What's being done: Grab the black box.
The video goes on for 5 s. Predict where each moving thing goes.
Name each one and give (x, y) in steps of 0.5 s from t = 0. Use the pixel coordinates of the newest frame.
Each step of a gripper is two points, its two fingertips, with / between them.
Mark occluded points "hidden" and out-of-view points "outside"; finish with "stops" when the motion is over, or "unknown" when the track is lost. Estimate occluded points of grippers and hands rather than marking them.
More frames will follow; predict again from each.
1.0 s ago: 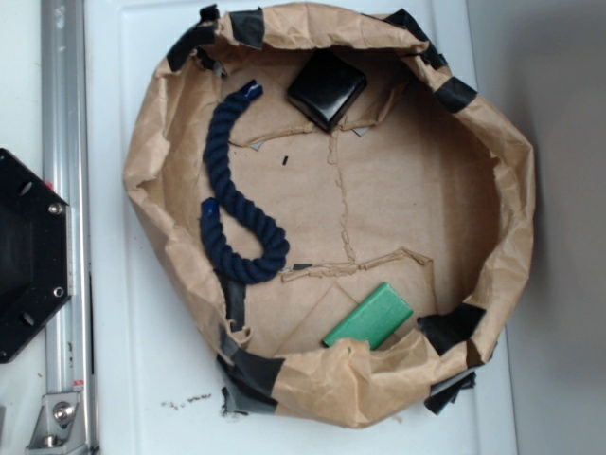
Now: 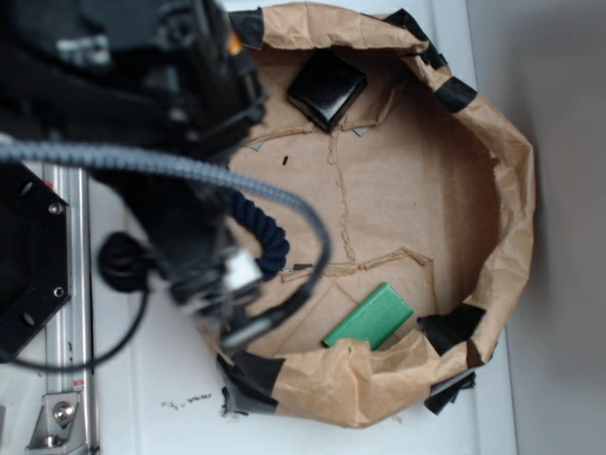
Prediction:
black box: (327, 89) (327, 89) hidden hidden hidden hidden (327, 89) (327, 89) hidden hidden (369, 83)
robot gripper: (156, 227)/(208, 185) (267, 197)/(315, 156) (320, 161)/(367, 118) (320, 152)/(367, 109) (316, 143)/(364, 101) (305, 123)/(355, 80) (289, 110)/(336, 66) (296, 112)/(343, 70) (320, 114)/(365, 76) (331, 122)/(378, 84) (329, 133)/(377, 100)

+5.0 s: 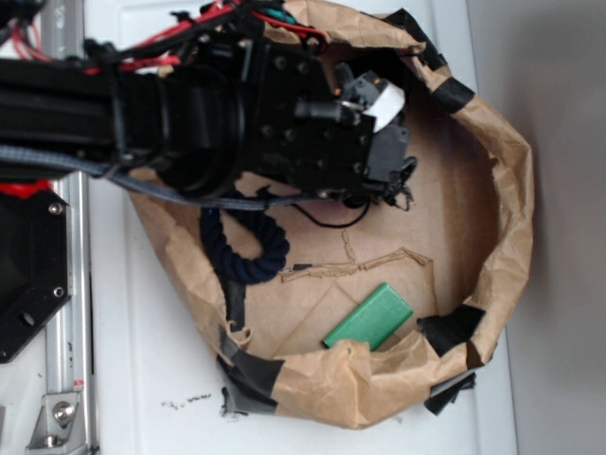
black box: (369, 83) hidden hidden hidden hidden hidden hidden hidden (335, 136) (325, 133) (315, 130)
robot gripper: (329, 133)/(377, 100) (331, 118)/(379, 81) (333, 102)/(381, 63) (344, 104)/(392, 62) (350, 103)/(396, 60) (353, 105)/(396, 65) (353, 116)/(399, 80) (325, 147)/(369, 112) (319, 159)/(351, 111) (307, 157)/(343, 108) (294, 155)/(335, 105)

